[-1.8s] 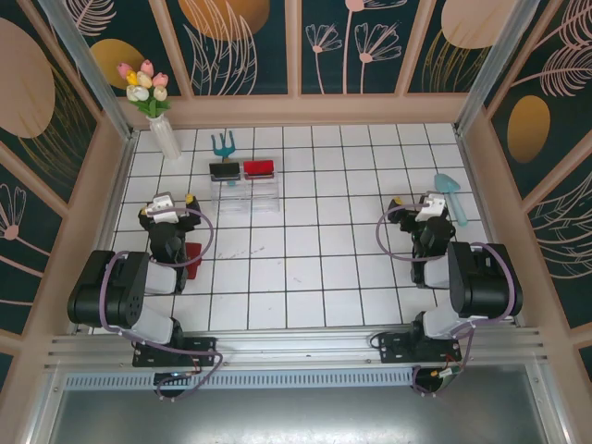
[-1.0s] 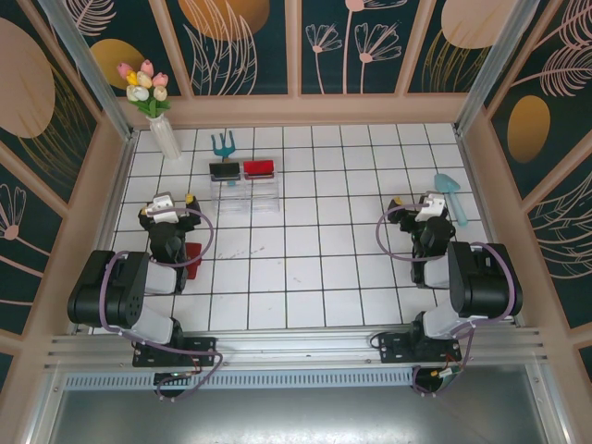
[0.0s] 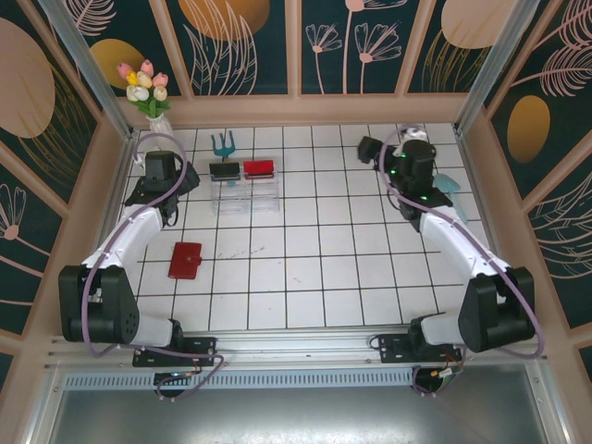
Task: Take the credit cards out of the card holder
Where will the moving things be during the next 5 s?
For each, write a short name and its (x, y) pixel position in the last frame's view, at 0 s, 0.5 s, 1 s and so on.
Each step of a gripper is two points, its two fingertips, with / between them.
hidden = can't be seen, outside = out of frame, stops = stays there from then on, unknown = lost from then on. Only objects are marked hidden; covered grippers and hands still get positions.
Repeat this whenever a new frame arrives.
red card holder: (185, 261) (185, 261) (192, 260) (239, 262) (276, 264) (276, 263) (279, 263) stops
robot's left gripper: (157, 186)/(186, 171) (160, 244)/(186, 224) (181, 251)/(200, 227) (254, 246)/(272, 225) (260, 247)/(283, 232) (256, 259)/(270, 252) (266, 269)/(277, 264) (268, 271)/(273, 268) stops
robot's right gripper: (367, 138)/(396, 146) (326, 156)/(357, 158) (330, 156)/(361, 157) (336, 172)/(367, 173) (301, 225)/(320, 222) (289, 264)/(290, 264) (299, 245)/(299, 245) (282, 242)/(289, 240) (277, 255)/(286, 252) (278, 259)/(289, 255) (281, 259)/(288, 256)

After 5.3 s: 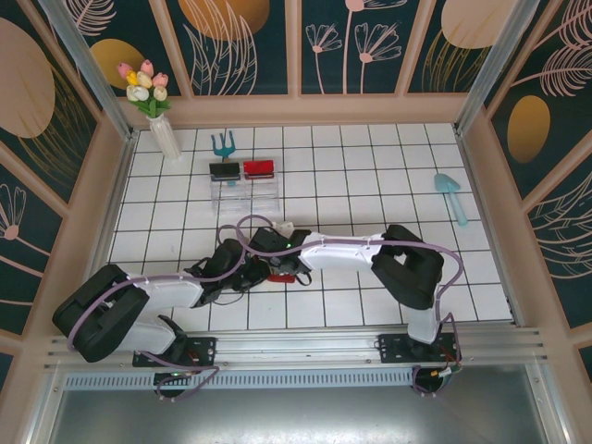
red card holder: (281, 264) (280, 265) (279, 265) (279, 265) (283, 263) (292, 260) (313, 249) (320, 247) stops
robot's left gripper: (270, 271)/(271, 270) (268, 272)/(269, 272) (268, 273)/(268, 273) (268, 271)/(268, 270) (266, 269)/(280, 260) (262, 265)/(280, 256) (265, 264)/(280, 258) (288, 243)/(293, 241) (301, 236)/(309, 233) (318, 237)/(326, 235) (337, 241)/(346, 239)
robot's right gripper: (283, 258)/(291, 256) (277, 260)/(286, 257) (276, 266)/(285, 263) (284, 261)/(284, 260) (303, 240)/(304, 240) (293, 227)/(294, 227) (348, 232)/(349, 232) (360, 243)/(360, 244) (361, 243)/(361, 243) (361, 246)/(362, 246) (365, 233)/(373, 236)

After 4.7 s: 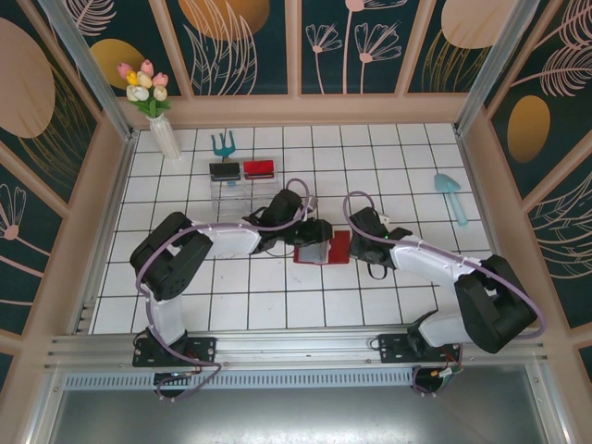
robot's left gripper: (328, 237)/(336, 235) (336, 244)/(345, 242) (331, 248)/(339, 246) (324, 240)/(335, 238) (300, 245)/(316, 242) (305, 248)/(319, 244) (314, 247)/(327, 244) (317, 242)/(330, 240) (318, 237)/(330, 235) (309, 245)/(322, 243) (307, 243)/(320, 241)
robot's right gripper: (361, 245)/(363, 246) (366, 228)/(375, 231) (349, 226)/(349, 226) (348, 241)/(348, 241) stops

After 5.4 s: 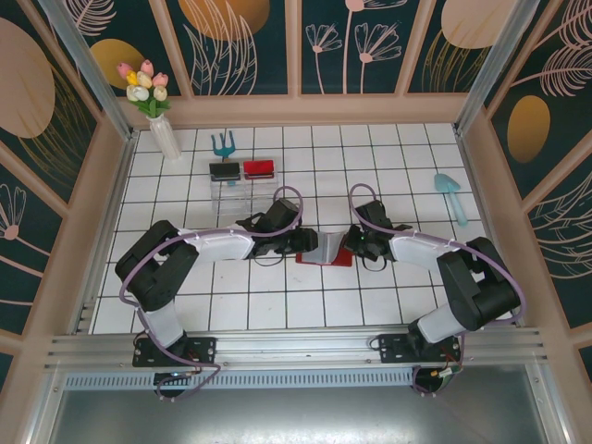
robot's left gripper: (303, 243)/(317, 242) (307, 247)/(320, 245) (324, 241)/(335, 239) (328, 241)/(340, 240) (329, 241)/(343, 240) (327, 238)/(338, 238) (321, 245)/(331, 244) (303, 242)/(313, 240) (302, 247)/(311, 246) stops
robot's right gripper: (348, 243)/(348, 243) (348, 243)/(348, 243) (348, 243)/(348, 243) (353, 244)/(353, 244) (350, 247)/(350, 247) (351, 235)/(351, 235) (345, 242)/(345, 242) (342, 241)/(348, 244) (337, 245)/(344, 248) (339, 245)/(346, 248) (332, 243)/(339, 245)

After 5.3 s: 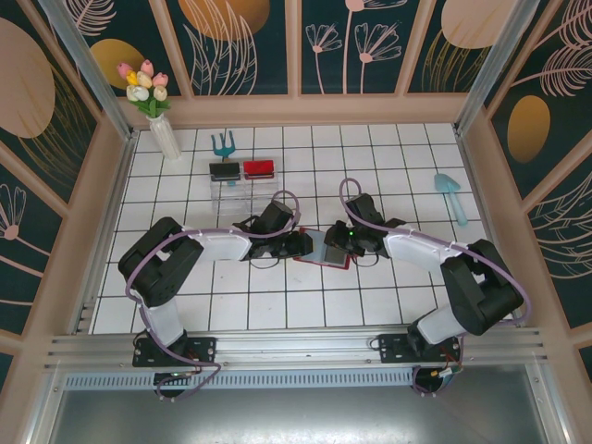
robot's right gripper: (327, 238)/(334, 241) (333, 243)/(341, 246) (336, 244)/(345, 247) (338, 245)/(347, 248) (333, 246)/(342, 249) (331, 245)/(341, 249) (336, 244)/(347, 248) (340, 245)/(351, 249) (335, 245)/(346, 249) (326, 236)/(338, 240) (320, 233)/(333, 237)

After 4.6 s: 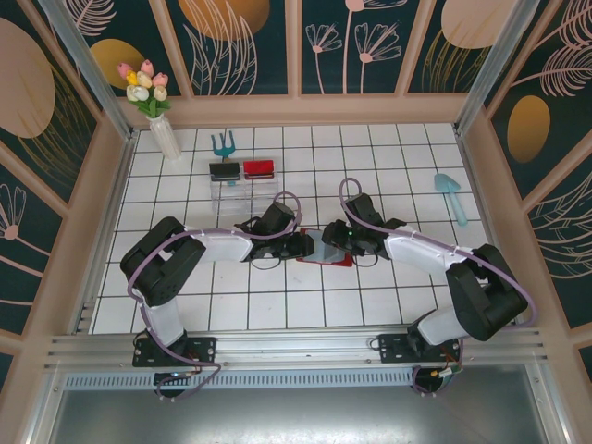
robot's left gripper: (306, 251)/(315, 249) (305, 250)/(315, 248) (306, 248)/(314, 247) (307, 249)/(315, 248) (307, 250)/(315, 248) (306, 250)/(315, 248) (301, 234)/(310, 233) (317, 237)/(325, 235) (321, 238)/(326, 237) (313, 244)/(316, 243) (309, 247)/(311, 247)
robot's right gripper: (325, 235)/(337, 240) (319, 232)/(332, 236) (325, 231)/(336, 235) (325, 224)/(337, 228) (318, 233)/(329, 235) (330, 232)/(339, 234) (342, 236)/(349, 238) (346, 233)/(351, 234) (336, 241)/(339, 242) (332, 241)/(335, 243) (328, 246)/(331, 248)

